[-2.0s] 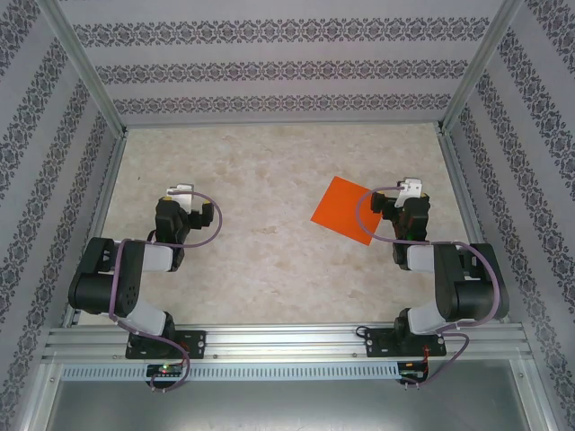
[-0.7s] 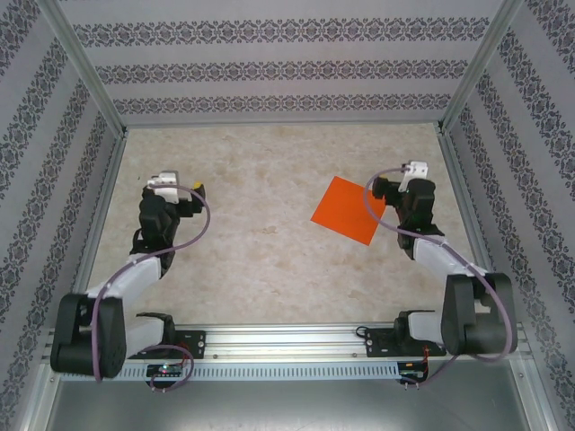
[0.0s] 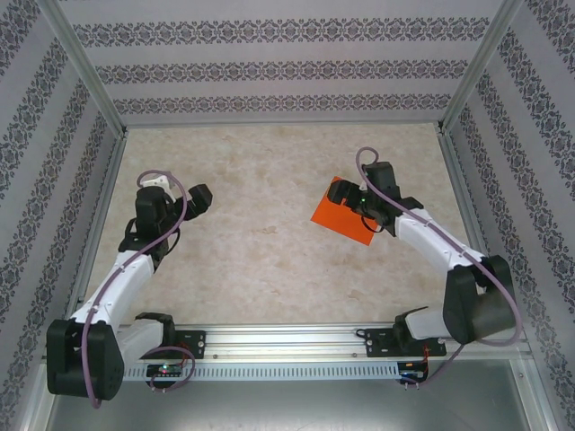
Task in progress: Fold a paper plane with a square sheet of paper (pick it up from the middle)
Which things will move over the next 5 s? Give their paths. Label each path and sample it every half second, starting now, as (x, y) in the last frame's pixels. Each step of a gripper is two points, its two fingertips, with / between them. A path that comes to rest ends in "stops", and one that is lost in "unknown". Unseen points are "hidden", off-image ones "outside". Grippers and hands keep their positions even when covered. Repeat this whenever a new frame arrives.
orange square paper sheet: (351, 209) (351, 209) (351, 209) (340, 212) (321, 224) (321, 224) (321, 224) (314, 228) (311, 229) (311, 229) (305, 233)
robot's left gripper: (180, 201)/(205, 189) (230, 215)/(254, 210) (229, 212)/(255, 209) (225, 215)/(251, 213) (220, 220)/(247, 217) (220, 214)/(247, 211) (218, 215)/(246, 212) (217, 214)/(245, 211) (224, 211)/(251, 209) (225, 213)/(252, 211) (218, 211)/(247, 209)
robot's right gripper: (332, 192)/(354, 202) (324, 196)/(345, 205) (319, 188)/(338, 196) (303, 206)/(321, 211) (285, 218)/(308, 220) (312, 207)/(334, 212) (302, 213)/(325, 216) (293, 225)/(315, 226) (302, 213)/(325, 216) (285, 205)/(304, 208) (267, 219)/(285, 218)

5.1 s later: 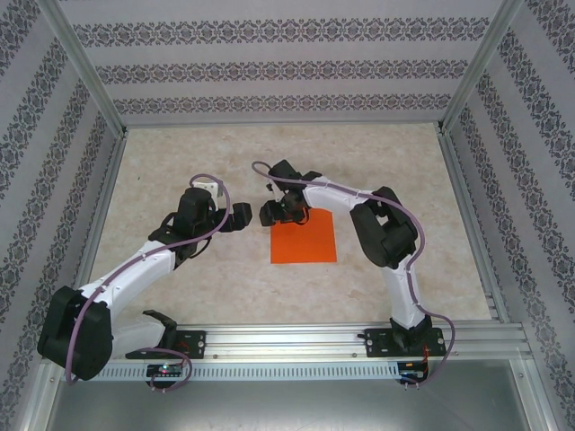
orange square paper sheet: (303, 234) (304, 235) (304, 235) (304, 235) (302, 234) (296, 230) (285, 223) (293, 237) (299, 238) (298, 242) (288, 233)
robot's left gripper: (219, 211)/(247, 209) (225, 215)/(252, 213) (235, 227)/(260, 223) (235, 226)/(261, 222) (235, 226)/(261, 223) (235, 224)/(261, 220) (227, 216)/(254, 212) (233, 221)/(259, 217) (246, 224)/(271, 222) (249, 226)/(274, 225) (243, 222)/(270, 221)
robot's right gripper: (265, 223)/(282, 221) (282, 209)/(304, 208) (288, 228)/(312, 226) (289, 235)/(314, 232) (289, 235)/(311, 232) (291, 224)/(302, 224) (281, 215)/(289, 218) (294, 230)/(307, 238) (305, 233)/(322, 238) (297, 240)/(310, 243) (291, 227)/(298, 231)

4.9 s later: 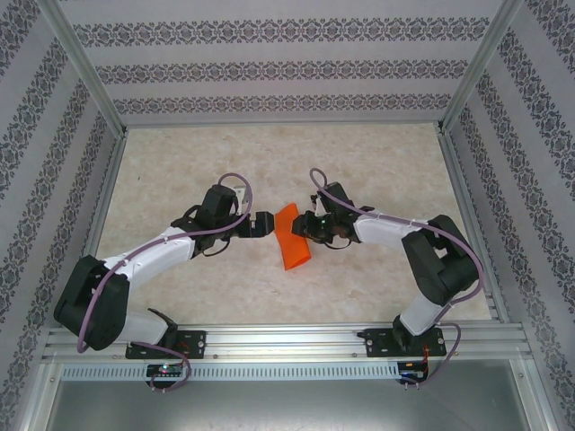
orange square paper sheet: (292, 236) (277, 224) (281, 235) stops
robot's right gripper: (292, 231)/(300, 235) (276, 214)/(282, 220) (285, 231)/(293, 239) (293, 232)/(306, 239) (288, 234)/(303, 240) stops

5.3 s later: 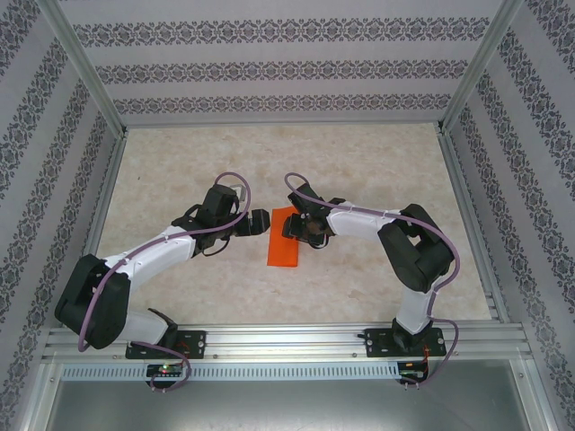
robot's left gripper: (241, 223)/(266, 220) (242, 224)/(267, 221) (259, 225)/(262, 224) (274, 230)/(274, 229) (276, 234)/(276, 234) stops
robot's right gripper: (288, 234)/(303, 239) (288, 235)/(304, 239) (288, 235)/(304, 239) (288, 235)/(304, 240) (288, 235)/(304, 240) (287, 233)/(303, 238) (285, 222)/(286, 223) (288, 236)/(290, 237) (290, 239)/(292, 240) (292, 245)/(294, 246) (291, 246)/(292, 246)

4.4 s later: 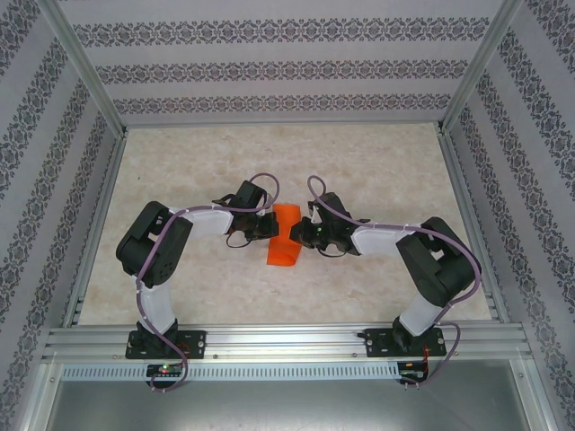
robot's right gripper: (289, 237)/(291, 238) (293, 247)/(295, 248) (292, 256)/(293, 257) (291, 255)/(293, 256) (292, 263)/(294, 264) (293, 224)/(295, 225) (295, 234)/(297, 235) (293, 225)/(295, 226) (297, 227)/(299, 228) (295, 217)/(297, 218) (297, 215)/(299, 216)

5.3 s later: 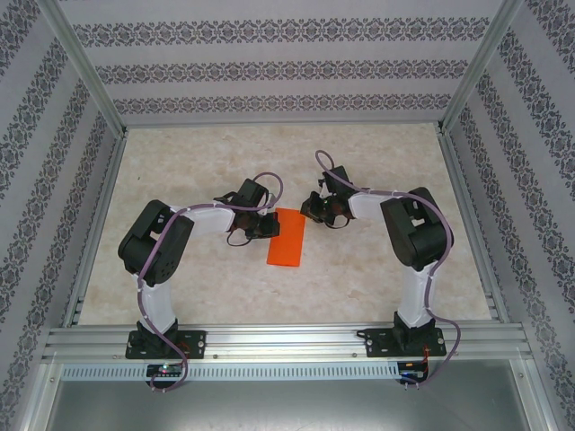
robot's right gripper: (301, 213)/(302, 214) (299, 205)/(301, 206) (300, 209)/(301, 210) (297, 201)/(299, 203) (294, 221)/(296, 222) (293, 237)/(295, 239) (294, 242)/(297, 243) (293, 257)/(296, 258) (289, 255)/(292, 256) (293, 262)/(296, 263) (295, 212)/(297, 214)

